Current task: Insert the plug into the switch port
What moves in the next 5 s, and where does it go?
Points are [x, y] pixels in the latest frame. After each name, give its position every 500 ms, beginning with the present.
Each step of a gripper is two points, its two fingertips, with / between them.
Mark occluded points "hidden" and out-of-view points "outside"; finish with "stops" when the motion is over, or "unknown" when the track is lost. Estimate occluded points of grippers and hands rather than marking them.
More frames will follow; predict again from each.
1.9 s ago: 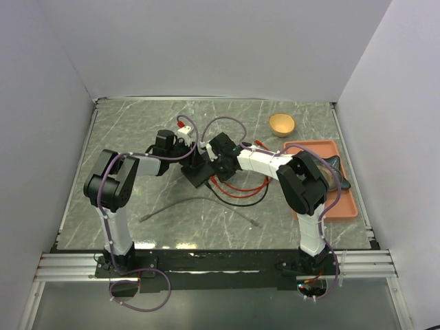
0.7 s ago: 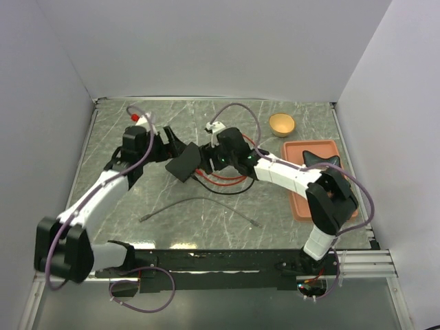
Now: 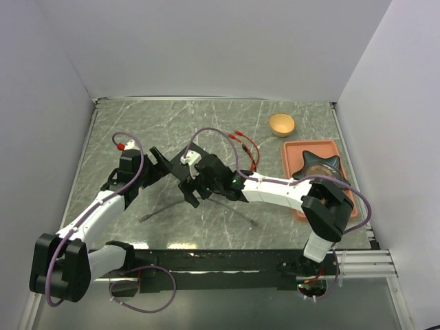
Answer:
grey network cable: [200, 205] [200, 205] [200, 205] [200, 205] [200, 205] [200, 205] [216, 216] [233, 227] stops
robot's left gripper: [156, 176]/[172, 165] [155, 174]/[171, 163] [139, 179]/[152, 165] [117, 183]/[120, 168] [117, 178]/[120, 164] [118, 178]/[121, 165] [118, 179]/[121, 165] [146, 175]/[152, 162] [159, 170]/[168, 157] [153, 172]/[163, 158] [146, 171]/[156, 157]
robot's right gripper: [186, 199]/[200, 183] [185, 199]/[199, 182] [173, 206]/[185, 188] [153, 218]/[163, 199] [147, 219]/[153, 204] [147, 217]/[151, 208] [162, 207]/[162, 207] [191, 185]/[191, 185] [190, 194]/[199, 184] [182, 199]/[186, 194] [182, 195]/[182, 195]

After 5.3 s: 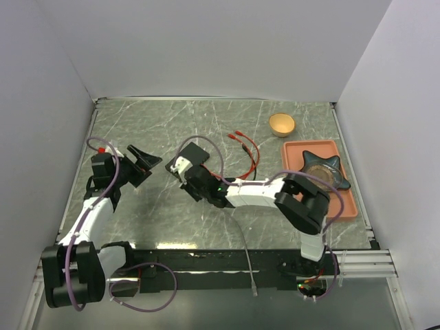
grey network cable: [236, 230] [234, 229] [232, 228] [231, 228] [230, 227] [229, 224] [228, 222] [228, 221] [227, 222] stops
robot's left gripper: [150, 172]/[160, 159] [173, 169]/[183, 158] [186, 167]/[193, 161] [189, 167]/[195, 162] [192, 164]/[192, 164] [189, 159]/[189, 159] [185, 153]/[186, 153] [188, 154]/[189, 154] [189, 156]/[189, 156] [193, 156]/[193, 156] [186, 155]/[196, 151]
robot's right gripper: [191, 188]/[191, 188] [193, 178]/[193, 178] [195, 176]/[195, 176] [196, 175]/[196, 175] [197, 173]/[197, 173] [201, 159]/[218, 148] [191, 186]/[201, 172] [188, 182]/[194, 174] [187, 176]/[200, 159] [192, 172]/[194, 170] [202, 164]/[202, 163]

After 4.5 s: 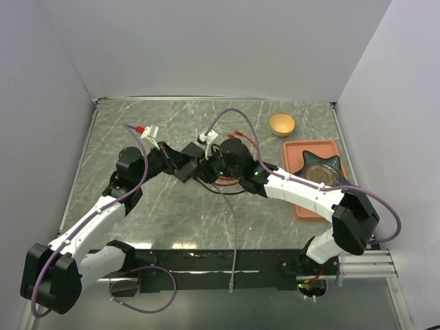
grey network cable: [227, 223] [224, 223] [222, 223] [220, 223] [218, 224] [217, 226] stops
robot's right gripper: [192, 172]/[194, 170] [202, 164]/[203, 163] [201, 165]/[202, 164] [200, 167]/[205, 163] [205, 162]/[219, 149] [202, 173]/[204, 164] [200, 168]/[200, 165] [198, 168]/[198, 168] stops

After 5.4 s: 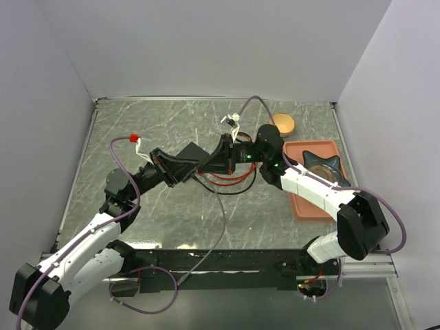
grey network cable: [214, 226] [230, 210] [241, 193] [228, 195] [221, 201] [220, 205] [218, 205] [217, 206] stops
robot's left gripper: [198, 161]/[198, 162] [171, 150]/[182, 157] [175, 157]/[191, 153] [168, 156]/[186, 150] [172, 142]/[186, 136] [181, 149]/[191, 145] stops
robot's right gripper: [198, 169]/[198, 169] [224, 153]/[224, 153] [260, 136]/[260, 136] [227, 153]/[227, 153] [218, 154]/[218, 154] [218, 164]/[218, 164] [215, 160]/[215, 160] [212, 164]/[212, 164] stops

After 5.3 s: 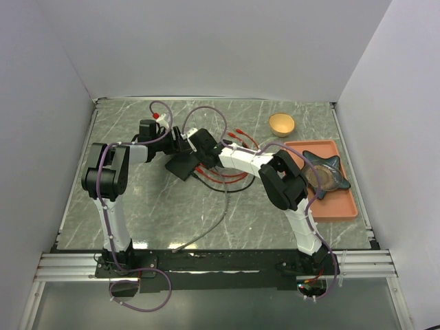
robot's left gripper: [183, 149]/[192, 147] [186, 147]/[196, 147] [188, 146]/[198, 146] [189, 146]/[197, 146] [191, 147]/[199, 148] [191, 147]/[200, 148] [191, 148]/[200, 149] [192, 149]/[201, 150] [192, 149]/[201, 150] [191, 150]/[200, 151] [192, 147]/[201, 147]

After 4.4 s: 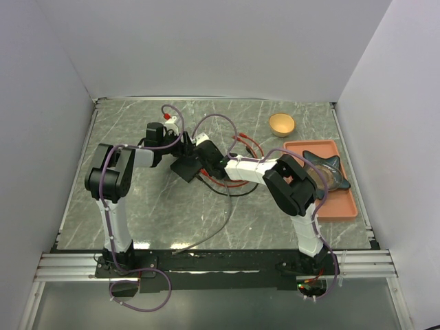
black network switch: [192, 162] [190, 161] [191, 160] [193, 159] [193, 159] [193, 157] [193, 157] [196, 160] [199, 167] stops
grey network cable: [218, 210] [217, 210] [217, 210] [217, 210] [217, 209] [217, 209] [217, 209] [219, 211] [224, 215] stops
red network cable: [241, 165] [240, 164] [239, 166] [240, 167] [240, 167] [241, 166] [241, 166] [242, 169] [246, 174] [247, 177] [248, 178]
red network cable: [237, 171] [236, 170] [234, 172] [235, 172] [236, 172] [236, 172] [236, 172] [238, 174] [242, 180] [243, 183] [244, 184]
black network cable: [234, 183] [233, 182] [232, 184] [233, 184] [234, 184] [234, 184] [234, 184] [236, 186] [240, 193] [242, 196] [243, 197]
robot's left gripper: [191, 150]/[200, 151] [191, 147]/[201, 147] [194, 146]/[202, 145] [195, 146]/[203, 145] [195, 146]/[204, 145] [197, 144]/[204, 144] [197, 144]/[203, 144] [200, 147]/[205, 148] [204, 156]/[209, 157] [205, 157]/[211, 158] [207, 157]/[212, 159]
robot's right gripper: [214, 166]/[214, 166] [213, 165]/[213, 165] [214, 166]/[214, 166] [216, 165]/[216, 165] [215, 164]/[215, 164] [215, 163]/[215, 163] [216, 163]/[216, 163] [217, 165]/[217, 165] [222, 174]/[222, 174] stops

